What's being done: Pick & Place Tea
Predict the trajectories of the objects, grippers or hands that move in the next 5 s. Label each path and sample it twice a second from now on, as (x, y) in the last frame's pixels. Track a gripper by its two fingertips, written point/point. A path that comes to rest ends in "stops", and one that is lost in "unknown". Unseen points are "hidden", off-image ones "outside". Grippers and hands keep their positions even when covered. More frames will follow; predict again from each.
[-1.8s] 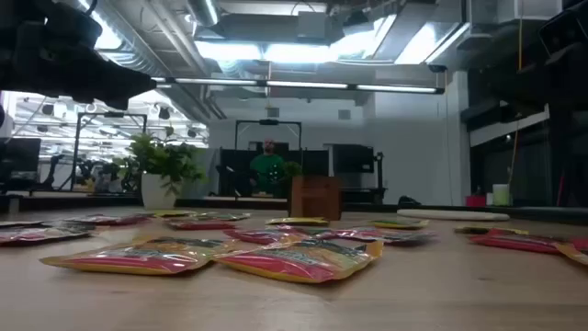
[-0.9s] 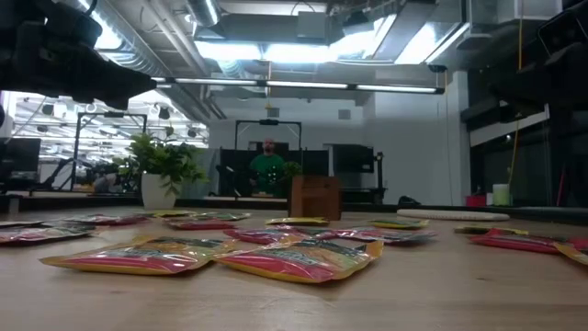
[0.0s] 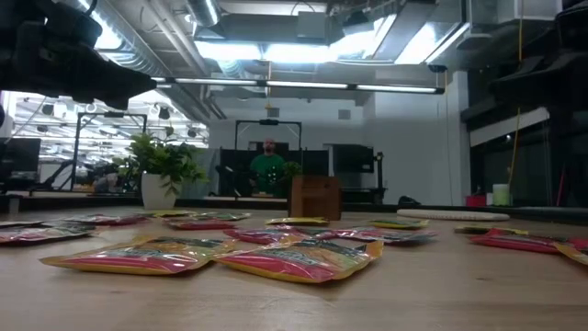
robot's left gripper: (157, 87)/(152, 83) (157, 87)/(152, 83) (158, 82)/(152, 77) (160, 30)/(156, 18) (143, 7)/outside outside outside outside outside outside outside
robot's right gripper: (496, 92)/(490, 92) (510, 65)/(502, 66) outside outside outside outside outside outside outside outside outside

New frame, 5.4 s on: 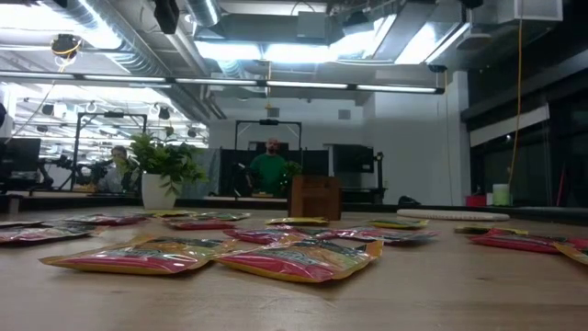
robot's left gripper: outside outside outside outside outside (319, 24)/(319, 24) (327, 31)/(327, 31) (333, 61)/(333, 60) (332, 64)/(332, 63) stops
robot's right gripper: outside (416, 14)/(416, 16) (471, 90)/(471, 90) (513, 102)/(514, 103) (519, 127)/(519, 127) (518, 183)/(518, 183) (508, 186)/(508, 186) (499, 208)/(499, 208) (507, 215)/(507, 215) (516, 242)/(516, 242) (520, 245)/(520, 245)

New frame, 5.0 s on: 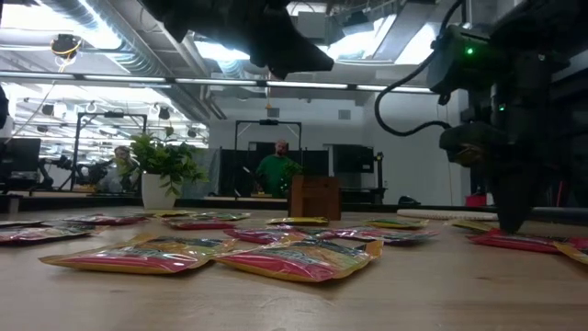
yellow tea packet with dark label: (481, 227) (466, 229) (458, 230) (458, 230) (458, 230) (456, 226) stops
robot's left gripper: (331, 68)/(331, 66) (327, 81)/(327, 77) (327, 81)/(327, 77) (327, 81)/(327, 77) (327, 81)/(327, 77) (327, 81)/(327, 77) (327, 77)/(327, 73) (335, 140)/(343, 117) (358, 164)/(375, 128) (379, 190)/(400, 152) (378, 200)/(401, 165)
robot's right gripper: (520, 245)/(520, 245) (485, 206)/(485, 206) (490, 209)/(490, 209) (491, 222)/(491, 222) (492, 229)/(492, 229) (481, 231)/(481, 231) (485, 242)/(485, 242) (485, 243)/(485, 243) (482, 239)/(482, 239) stops

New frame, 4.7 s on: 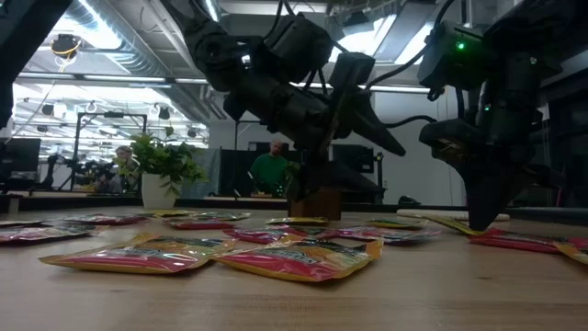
pink tea packet: (271, 235) (271, 235) (271, 235) (271, 235) (271, 235) (271, 235) (275, 234) (293, 229) (291, 229) (284, 230) (277, 231)
red and silver tea packet: (381, 235) (381, 235) (381, 235) (381, 235) (381, 235) (381, 235) (384, 234) (397, 231) (399, 230) (390, 230) (380, 230)
robot's left gripper: (380, 189)/(401, 153) (378, 203)/(400, 168) (383, 200)/(405, 163) (406, 176)/(413, 149) (403, 177)/(407, 186) (406, 196)/(407, 213) (409, 193)/(411, 215) (427, 198)/(429, 223) (420, 209)/(420, 227) (412, 225)/(410, 238) (404, 240)/(404, 240)

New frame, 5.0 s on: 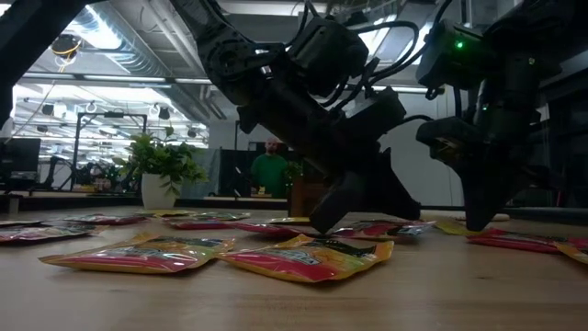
pink tea packet: (277, 231) (271, 235) (266, 236) stops
robot's left gripper: (404, 240)/(404, 240) (411, 229)/(411, 229) (400, 207)/(400, 207) (389, 204)/(389, 205) (394, 193)/(394, 195) (394, 195)/(393, 197) (398, 197)/(398, 199) (385, 193)/(387, 191) (386, 193)/(394, 184) (390, 206)/(402, 196) (379, 187)/(389, 174)
robot's right gripper: (475, 236)/(475, 236) (471, 235)/(471, 235) (466, 227)/(466, 227) (465, 224)/(465, 224) (495, 214)/(495, 214) (485, 226)/(485, 227) (490, 240)/(490, 240) stops

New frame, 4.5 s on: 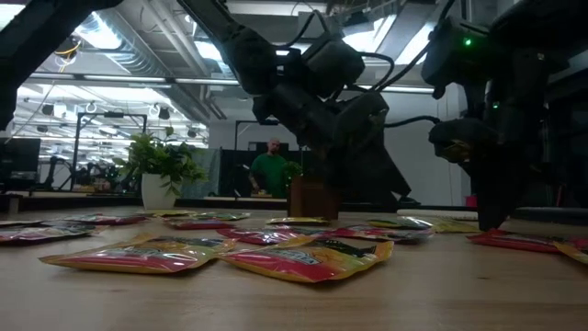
robot's left gripper: (390, 206)/(402, 196) (379, 187)/(389, 174) (365, 175)/(378, 153) (354, 175)/(370, 153) (367, 184)/(384, 154) (374, 178)/(391, 147) (380, 201)/(401, 170) (376, 223)/(399, 195) (374, 223)/(397, 198) (377, 221)/(399, 199) (392, 225)/(416, 202)
robot's right gripper: (493, 241)/(493, 241) (492, 241)/(492, 241) (492, 241)/(492, 241) (484, 237)/(484, 237) (485, 236)/(485, 236) (482, 234)/(482, 235) stops

